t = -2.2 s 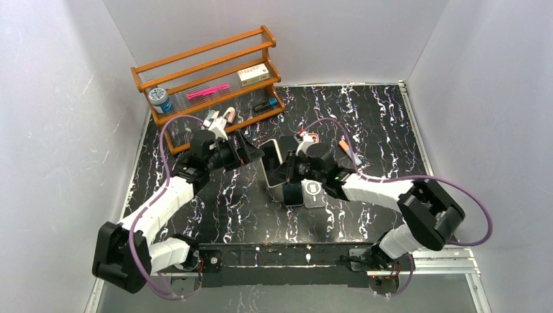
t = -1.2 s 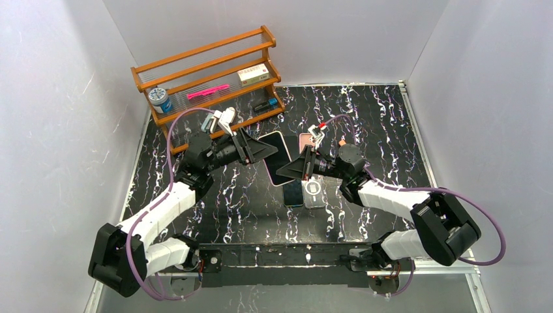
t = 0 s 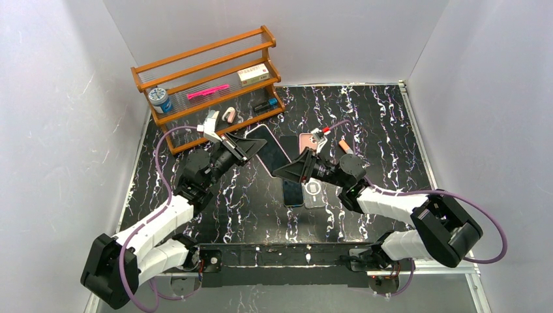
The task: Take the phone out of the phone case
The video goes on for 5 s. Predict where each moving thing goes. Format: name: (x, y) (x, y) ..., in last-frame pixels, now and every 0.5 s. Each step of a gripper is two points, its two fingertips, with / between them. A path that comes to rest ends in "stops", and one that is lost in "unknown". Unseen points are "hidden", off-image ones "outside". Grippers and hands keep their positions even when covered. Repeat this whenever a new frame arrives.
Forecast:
black smartphone: (269, 150) (264, 145) (264, 145) (264, 144) (264, 144) (263, 146) (261, 148) (263, 152) (264, 158) stops
pale pink-beige phone case: (269, 150) (264, 145) (264, 145) (264, 144) (264, 144) (263, 146) (261, 148) (263, 152) (264, 158) stops
right gripper: (273, 172)/(279, 174) (267, 176)/(275, 173) (267, 173)/(275, 171) (266, 171)/(275, 169) (267, 173)/(276, 169) (269, 177)/(275, 171) (276, 184)/(279, 172) (277, 188)/(281, 172) (274, 191)/(281, 174) stops

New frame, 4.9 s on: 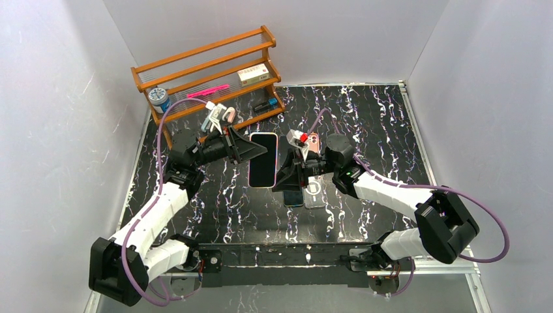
black smartphone: (263, 160) (264, 159) (265, 159) (266, 160) (266, 161) (265, 157) (262, 151) (262, 148) (265, 148) (273, 154) (275, 155)
pale pink-beige phone case: (263, 160) (264, 159) (265, 159) (266, 160) (266, 161) (265, 157) (262, 151) (262, 148) (265, 148) (273, 154) (275, 155)
left gripper: (268, 150)/(263, 153) (268, 149)/(263, 153) (270, 148)/(264, 152) (271, 148)/(265, 153) (271, 149)/(265, 153) (270, 145)/(264, 150) (265, 137)/(260, 142) (265, 134)/(260, 140) (267, 134)/(262, 141) (273, 140)/(268, 146) (281, 143)/(275, 149)
right gripper: (271, 189)/(278, 177) (270, 187)/(278, 176) (272, 188)/(279, 177) (273, 189)/(280, 178) (273, 190)/(280, 178) (272, 187)/(279, 176) (271, 180)/(277, 172) (271, 176)/(277, 169) (276, 168)/(282, 165) (285, 158)/(289, 165) (287, 158)/(289, 164)

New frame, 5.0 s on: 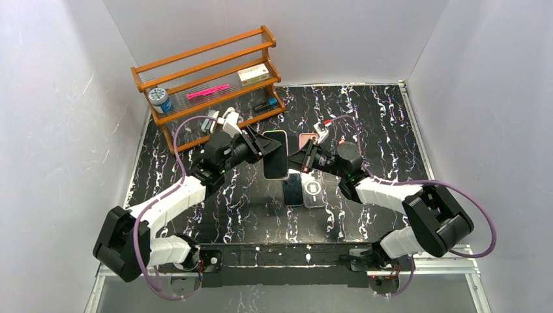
black smartphone: (276, 155) (282, 161) (285, 166) (287, 167) (289, 167) (285, 170) (266, 179) (264, 174) (266, 172) stops
pale pink-beige phone case: (276, 155) (282, 162) (285, 166) (287, 167) (289, 166) (296, 163) (311, 150) (327, 157) (332, 163) stops
left gripper: (282, 144)/(276, 150) (279, 143)/(271, 152) (284, 160)/(278, 182) (291, 169)/(285, 184) (294, 169)/(290, 181) (289, 170)/(288, 180) (267, 170)/(272, 177) (265, 162)/(273, 168) (270, 162)/(277, 168) (275, 166)/(281, 172) (278, 171)/(285, 176)
right gripper: (287, 158)/(289, 164) (291, 164)/(293, 170) (293, 167)/(295, 173) (295, 169)/(298, 174) (297, 168)/(299, 174) (302, 165)/(305, 169) (314, 154)/(319, 158) (330, 160)/(335, 163) (334, 163)/(343, 170) (332, 162)/(346, 176) (333, 158)/(350, 173)

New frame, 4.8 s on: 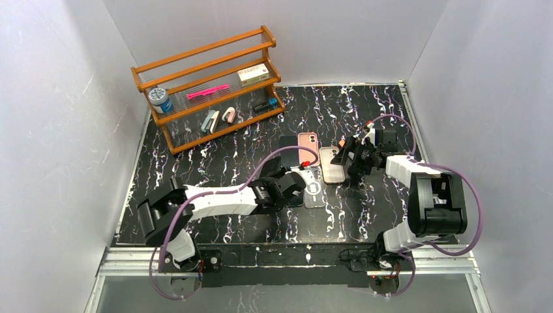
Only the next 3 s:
left gripper: (277, 169)/(283, 174) (278, 174)/(288, 178) (278, 177)/(290, 180) (274, 174)/(289, 175) (269, 151)/(274, 166) (223, 140)/(230, 164) (180, 155)/(193, 176)
right gripper: (331, 162)/(347, 177) (336, 155)/(352, 168) (338, 152)/(355, 164) (337, 153)/(355, 164) (348, 152)/(360, 164) (374, 163)/(386, 174) (386, 177)/(402, 187)

